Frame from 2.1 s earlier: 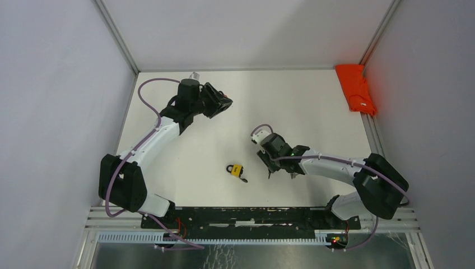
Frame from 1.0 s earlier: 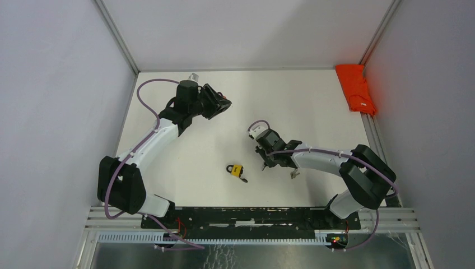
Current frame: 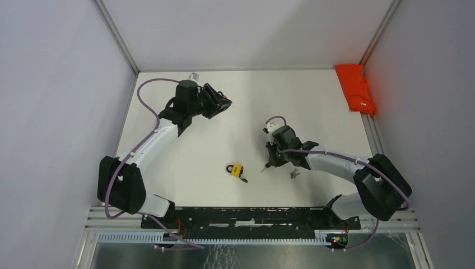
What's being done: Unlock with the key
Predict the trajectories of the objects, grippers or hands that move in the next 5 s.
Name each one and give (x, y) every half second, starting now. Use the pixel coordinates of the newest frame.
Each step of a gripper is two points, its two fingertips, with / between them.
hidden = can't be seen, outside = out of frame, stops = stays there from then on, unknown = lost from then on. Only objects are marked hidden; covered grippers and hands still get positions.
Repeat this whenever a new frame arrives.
robot's right gripper: (271, 161)/(271, 161) (271, 159)/(273, 158) (272, 156)/(272, 156) (270, 158)/(270, 158) (271, 163)/(274, 161) (272, 166)/(276, 164) (275, 161)/(275, 161) (271, 158)/(275, 156) (280, 167)/(284, 165) (280, 164)/(283, 162) (270, 149)/(273, 147)

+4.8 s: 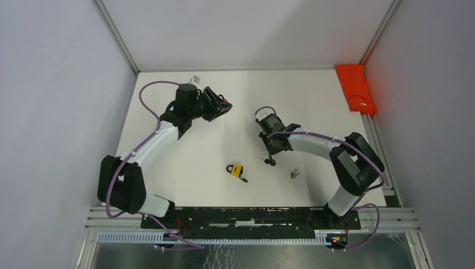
orange padlock: (223, 101) (223, 100) (223, 100) (223, 101) (223, 101) (222, 101) (221, 102) (220, 101) (218, 101) (217, 100) (208, 98)
black-headed keys on a ring: (269, 161) (269, 161) (271, 167) (274, 170) (275, 172) (272, 164) (269, 154) (269, 152) (271, 152) (276, 154) (277, 156)
robot's left gripper: (224, 111)/(230, 105) (224, 110)/(229, 105) (224, 110)/(229, 105) (223, 111)/(229, 106) (223, 111)/(229, 106) (224, 111)/(230, 106) (222, 111)/(228, 106) (220, 111)/(226, 106) (219, 110)/(225, 105) (219, 110)/(224, 105) (205, 106)/(212, 101)
robot's right gripper: (271, 151)/(274, 149) (268, 149)/(268, 149) (263, 158)/(263, 158) (274, 163)/(274, 163) (282, 179)/(282, 179) (282, 177)/(282, 177) (282, 152)/(282, 152) (270, 136)/(270, 136) (262, 149)/(262, 149) (280, 161)/(281, 160) (269, 158)/(272, 156)

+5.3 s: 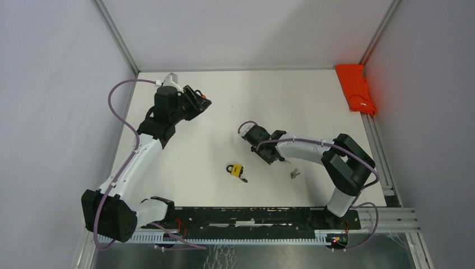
orange padlock: (202, 97) (202, 97) (202, 97) (202, 97) (202, 97) (209, 96) (217, 92) (215, 94) (217, 104) stops
black-headed keys on a ring: (278, 157) (281, 154) (282, 153) (284, 151) (282, 151) (269, 150) (250, 139) (240, 130) (229, 130) (222, 128) (222, 128)
robot's left gripper: (202, 107)/(209, 102) (202, 107)/(209, 102) (202, 107)/(209, 102) (202, 107)/(209, 102) (202, 107)/(209, 102) (209, 105)/(216, 103) (220, 93)/(225, 92) (213, 107)/(220, 102) (215, 114)/(223, 110) stops
robot's right gripper: (271, 158)/(275, 154) (275, 156)/(278, 152) (274, 153)/(278, 149) (276, 149)/(279, 147) (278, 146)/(278, 146) (263, 141)/(263, 141) (248, 136)/(248, 136) (237, 124)/(237, 124) (226, 126)/(226, 126) (219, 124)/(219, 124) (220, 124)/(220, 124)

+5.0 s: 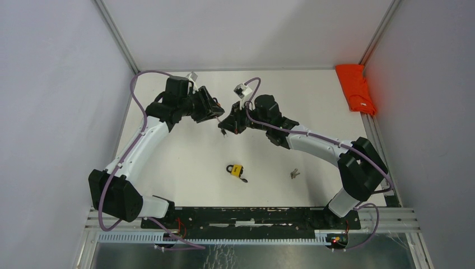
black-headed keys on a ring: (222, 128) (223, 129) (224, 129) (224, 129) (224, 129) (223, 128) (223, 127) (223, 125) (222, 126) (220, 124) (217, 119)
robot's right gripper: (220, 124)/(220, 124) (221, 124)/(221, 124) (222, 126)/(222, 126) (222, 125)/(222, 125) (222, 124)/(222, 124) (221, 122)/(221, 122) (222, 120)/(222, 120) (222, 119)/(222, 119) (221, 119)/(221, 119) (219, 117)/(219, 117) (216, 113)/(216, 113)

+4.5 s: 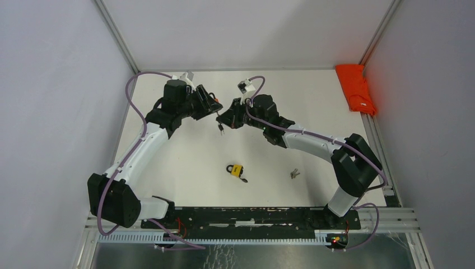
orange padlock: (215, 100) (212, 97) (212, 97) (212, 97) (212, 96) (212, 95) (222, 98) (232, 104) (234, 112) (231, 115) (224, 126)
black-headed keys on a ring: (220, 123) (217, 119) (217, 118) (219, 120) (219, 118) (218, 117) (228, 121) (239, 128) (244, 136) (246, 144) (243, 146)
robot's left gripper: (215, 111)/(222, 107) (213, 107)/(220, 103) (212, 106)/(220, 103) (213, 107)/(221, 104) (214, 107)/(221, 103) (214, 105)/(221, 101) (214, 104)/(222, 100) (233, 112)/(240, 108) (232, 123)/(240, 119) (231, 123)/(239, 119) (225, 134)/(233, 130)
robot's right gripper: (219, 117)/(219, 117) (216, 113)/(216, 113) (217, 112)/(217, 112) (218, 113)/(218, 113) (218, 112)/(218, 112) (217, 110)/(217, 110) (218, 110)/(218, 110) (240, 118)/(240, 118) (242, 130)/(242, 130) (245, 140)/(245, 140) (243, 141)/(243, 141)

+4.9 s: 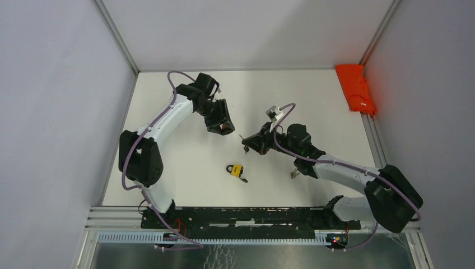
black-headed keys on a ring: (245, 145) (233, 151) (230, 146) (229, 143) (233, 142) stops
robot's right gripper: (243, 141)/(243, 141) (232, 148)/(232, 148) (225, 138)/(225, 138) (229, 143)/(229, 143) (234, 138)/(234, 138) (233, 138)/(233, 138) (230, 141)/(230, 141) (230, 140)/(230, 140) (232, 139)/(232, 139) stops

